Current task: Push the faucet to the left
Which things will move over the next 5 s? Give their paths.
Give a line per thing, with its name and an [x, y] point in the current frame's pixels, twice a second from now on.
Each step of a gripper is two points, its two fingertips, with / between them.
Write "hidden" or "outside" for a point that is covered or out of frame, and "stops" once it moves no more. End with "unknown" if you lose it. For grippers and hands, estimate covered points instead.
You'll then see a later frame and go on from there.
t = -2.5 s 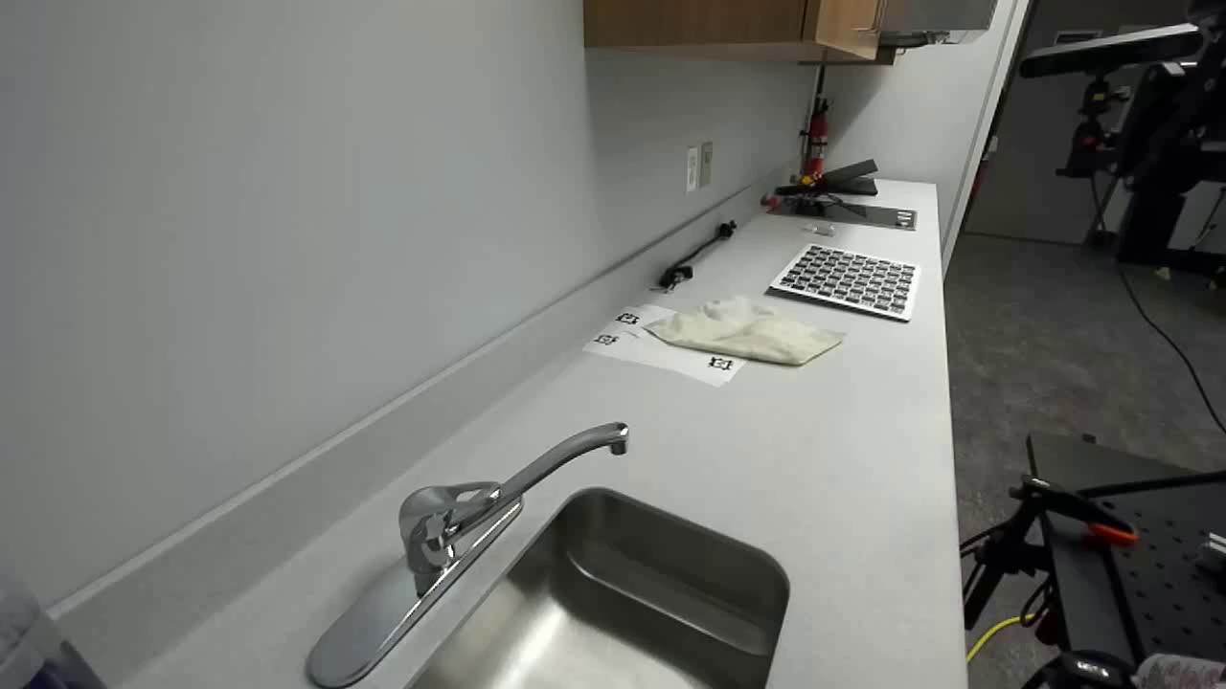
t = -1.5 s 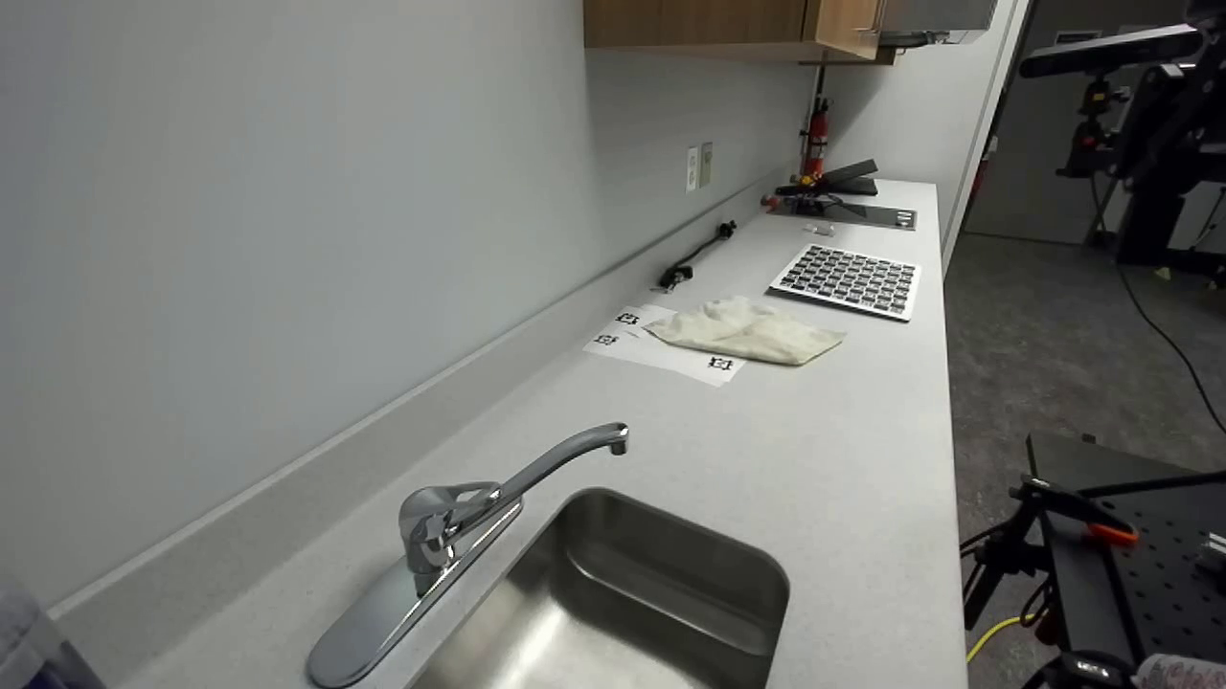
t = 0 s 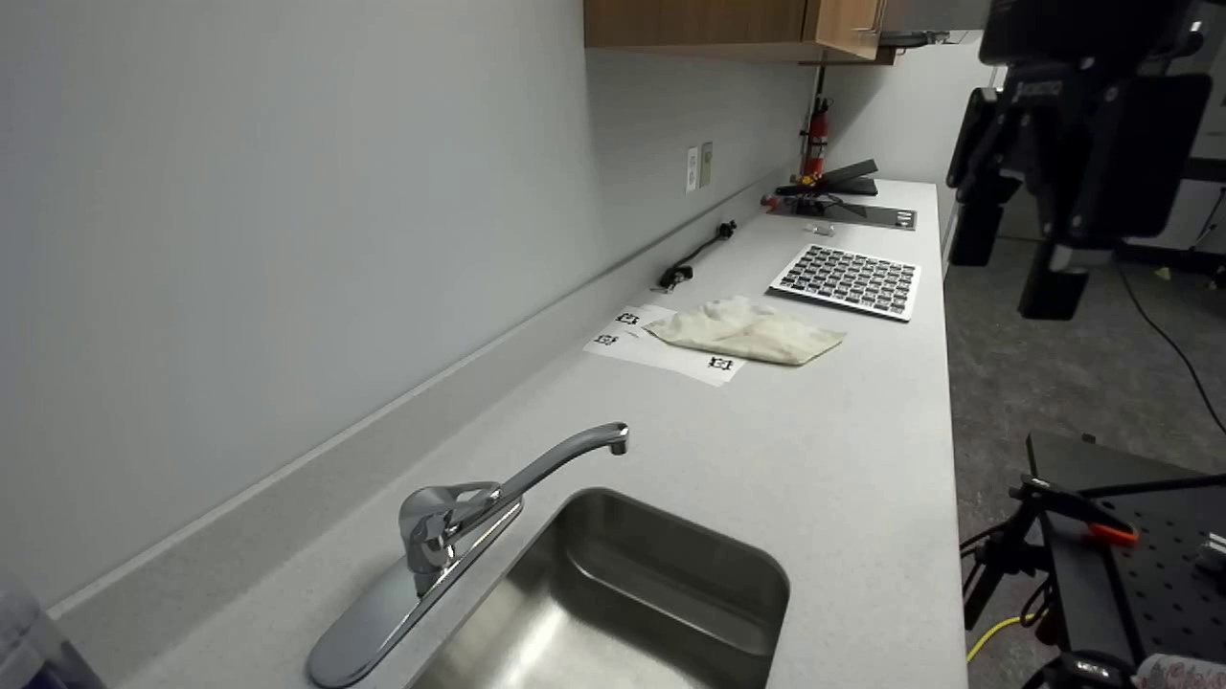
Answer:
gripper: [972, 262]/[1044, 309] [911, 271]/[963, 323] [909, 269]/[961, 321] [904, 264]/[953, 315] [837, 230]/[867, 277] [747, 235]/[755, 282] [687, 249]/[687, 300] [650, 274]/[644, 324] [639, 303]/[625, 353] [639, 336]/[621, 387] [626, 356]/[606, 409]

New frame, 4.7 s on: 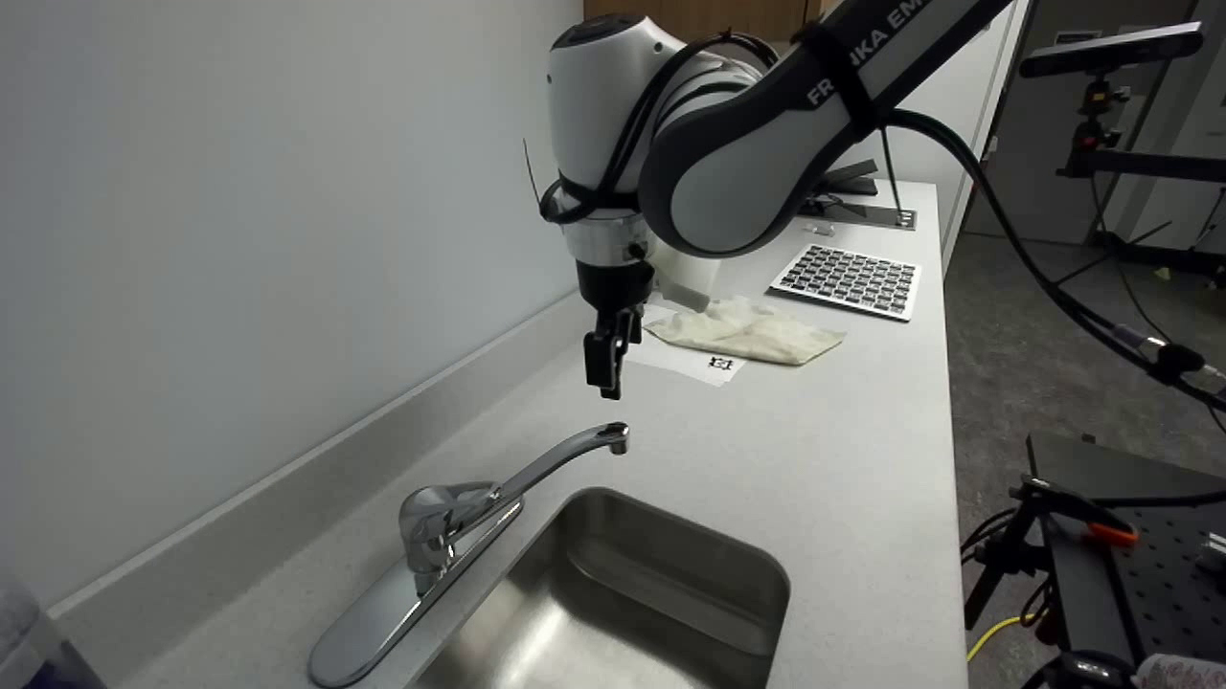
chrome faucet spout: [534, 477] [534, 477] [535, 478] [536, 481] [536, 486] [534, 500] [529, 518] [516, 541] [503, 558] [483, 578] [460, 596]
gripper: [633, 346]/[613, 398] [622, 365]/[602, 419] [609, 384]/[586, 439] [609, 390]/[586, 445] [611, 394]/[588, 449] [603, 420]/[587, 482] [594, 435]/[581, 502] [578, 461]/[567, 537] [566, 473]/[555, 553] [542, 490]/[530, 575] [512, 505]/[495, 596]

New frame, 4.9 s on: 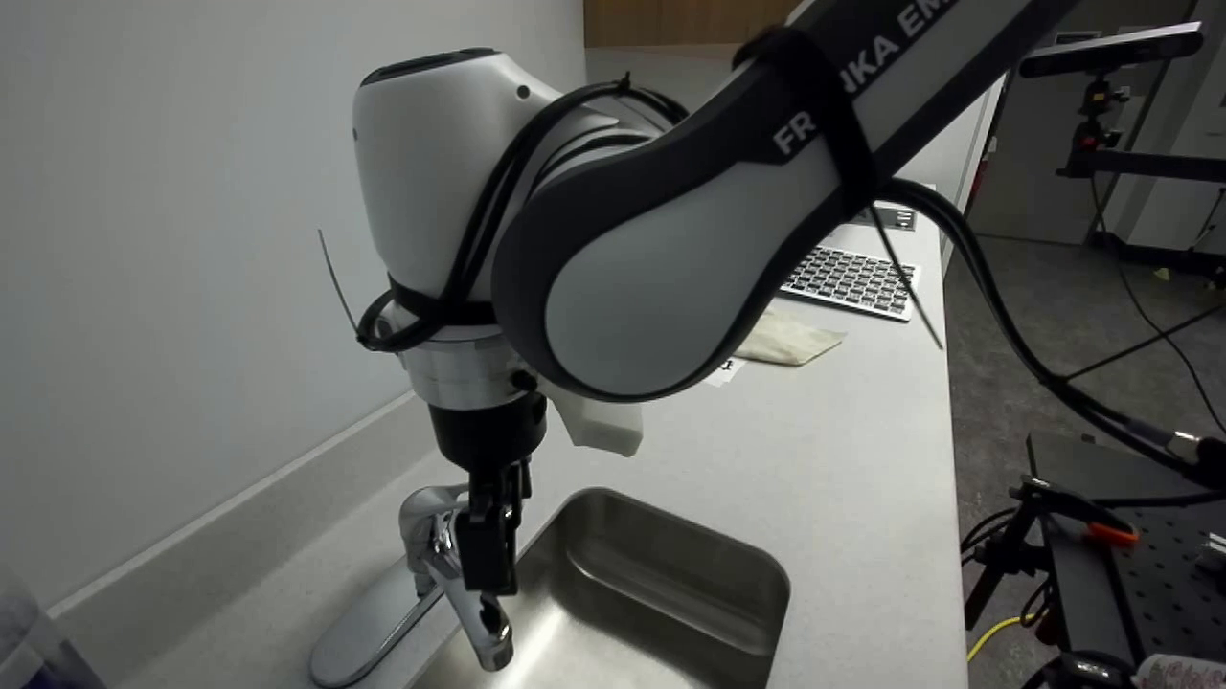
chrome faucet spout: [464, 593] [450, 603] [450, 603] [450, 603] [450, 603] [450, 603] [449, 604] [445, 606] [429, 612] [408, 620] [385, 625]
gripper: [519, 501]/[504, 591] [508, 506]/[491, 598] [509, 507]/[491, 598] [516, 506]/[493, 597] [539, 513]/[508, 606] [534, 551]/[509, 602] [487, 590]/[487, 591] [483, 595]/[483, 596] [475, 605]/[474, 605] [444, 637]/[443, 638] [417, 646]/[416, 647]

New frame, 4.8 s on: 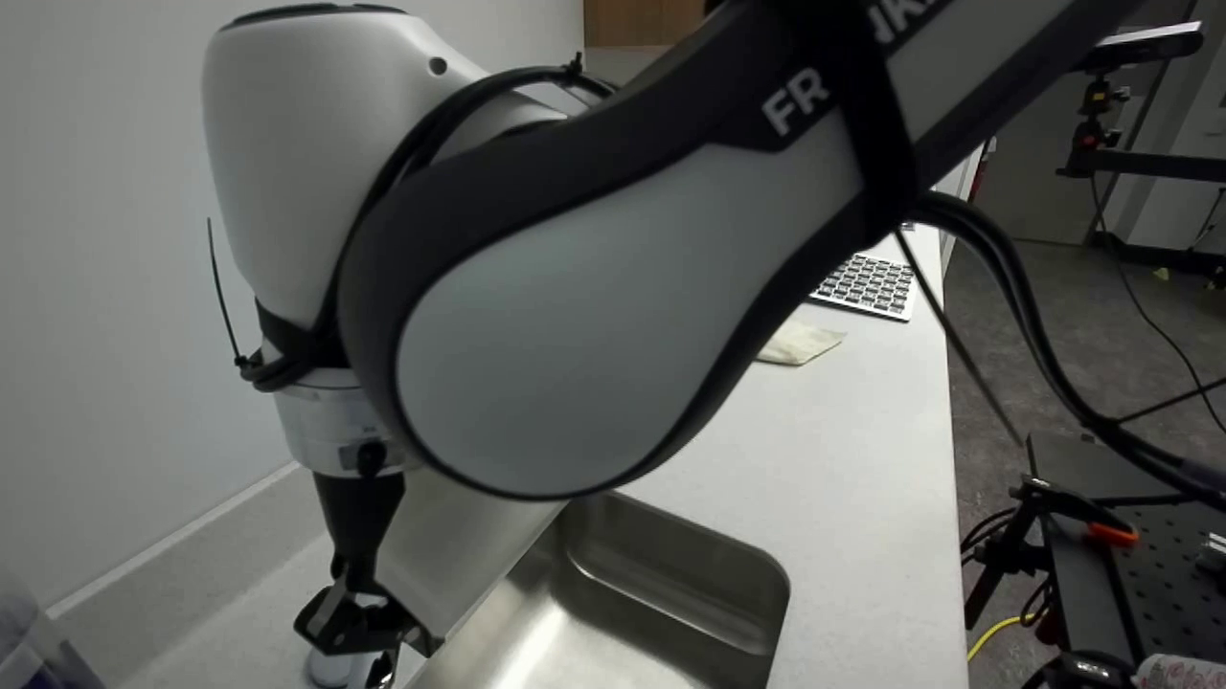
chrome faucet spout: [395, 624] [371, 626] [347, 622] [319, 613] [297, 601] [282, 591] [274, 584] stops
gripper: [427, 644]/[426, 645] [400, 649]/[399, 650] [368, 651]/[368, 652] [335, 645]/[334, 646] [308, 637]/[308, 638] [287, 622]/[286, 624] [260, 603]/[258, 604] [268, 561]/[267, 562] [345, 500]/[345, 501] [367, 455]/[366, 456] [425, 401]/[424, 402]

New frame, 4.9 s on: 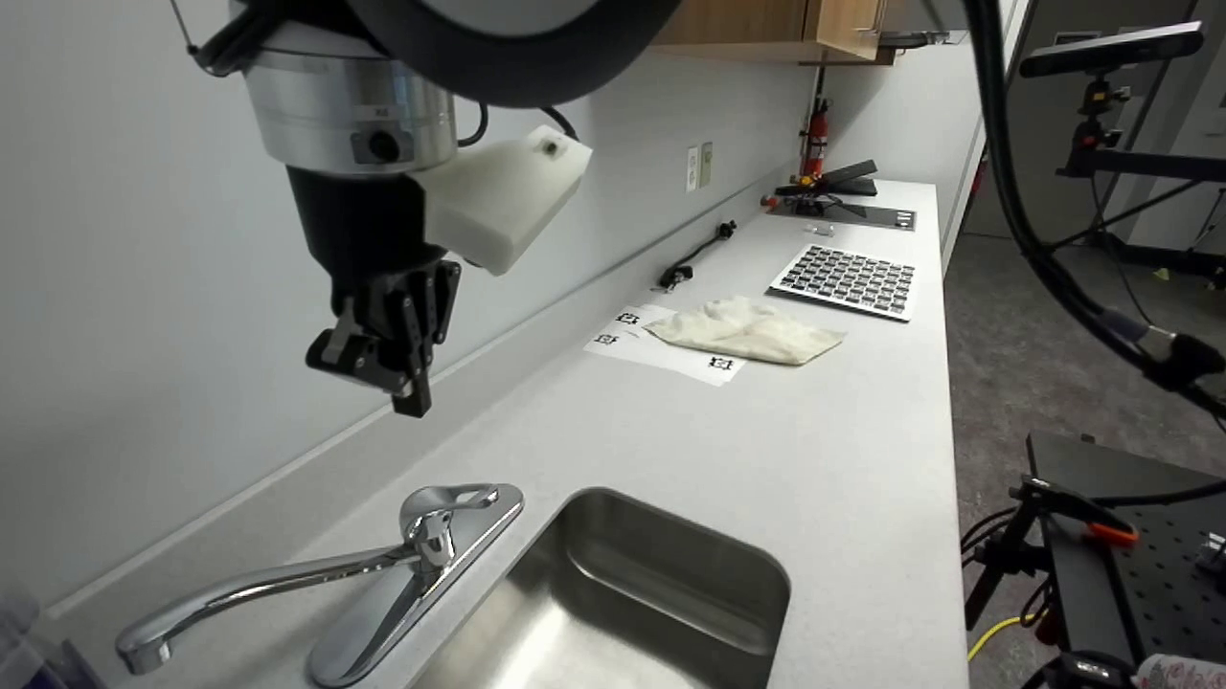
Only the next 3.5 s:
gripper: [412, 409]/[411, 409] [523, 361]/[522, 362] [630, 336]/[629, 337] [689, 296]/[682, 331] [701, 242]/[690, 303] [706, 231]/[694, 290] stops

